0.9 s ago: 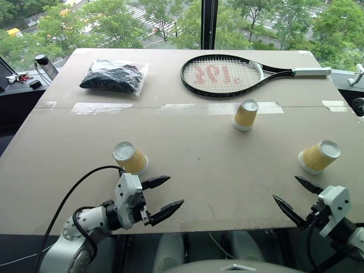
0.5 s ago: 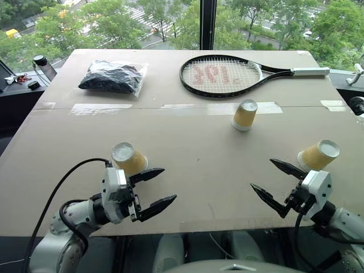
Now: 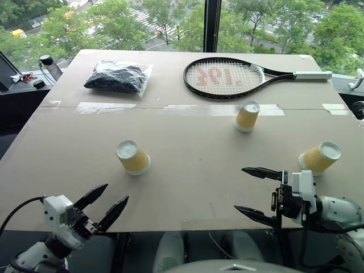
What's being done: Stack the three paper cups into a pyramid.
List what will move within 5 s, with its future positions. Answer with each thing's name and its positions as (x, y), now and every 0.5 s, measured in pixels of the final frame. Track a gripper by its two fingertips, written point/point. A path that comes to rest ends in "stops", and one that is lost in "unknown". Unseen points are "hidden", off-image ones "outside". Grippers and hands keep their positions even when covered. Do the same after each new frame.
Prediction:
yellow paper cup: (132, 158) (132, 158) (146, 151) (180, 140) (198, 137) (195, 139) stops
yellow paper cup: (320, 159) (320, 159) (320, 159) (320, 159) (320, 159) (320, 159) (320, 159) (324, 157) (315, 153) (270, 146) (224, 138)
left gripper: (108, 184)/(129, 196) (122, 156)/(139, 171) (141, 137)/(154, 151) (178, 125)/(188, 138) (200, 123)/(207, 135) (195, 119)/(205, 135) (188, 135)/(192, 158) (195, 146)/(197, 176) (189, 149)/(193, 179) (166, 154)/(171, 180) (143, 159)/(150, 181)
right gripper: (241, 169)/(234, 206) (242, 166)/(232, 203) (245, 166)/(232, 202) (260, 167)/(241, 197) (276, 171)/(252, 196) (282, 173)/(257, 196) (336, 154)/(302, 162) (344, 154)/(317, 154) (328, 147)/(310, 147) (280, 135)/(265, 142) (233, 123)/(219, 137)

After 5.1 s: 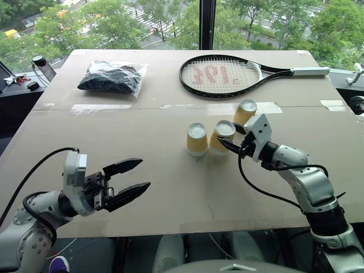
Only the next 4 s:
yellow paper cup: (222, 138) (219, 142) stops
yellow paper cup: (245, 116) (245, 116) (245, 116) (245, 116) (244, 114) (231, 112) (213, 113) (211, 117) (209, 121)
left gripper: (143, 160)/(151, 183) (140, 157)/(148, 181) (139, 154)/(147, 178) (141, 149)/(149, 172) (139, 151)/(148, 174) (131, 150)/(139, 175) (122, 150)/(128, 175) (127, 150)/(134, 172) (131, 150)/(139, 169)
right gripper: (230, 122)/(217, 137) (227, 127)/(214, 143) (230, 123)/(212, 145) (247, 95)/(227, 113) (249, 100)/(235, 109) (235, 97)/(224, 109) (219, 94)/(209, 116) (229, 100)/(218, 126) (239, 106)/(227, 137)

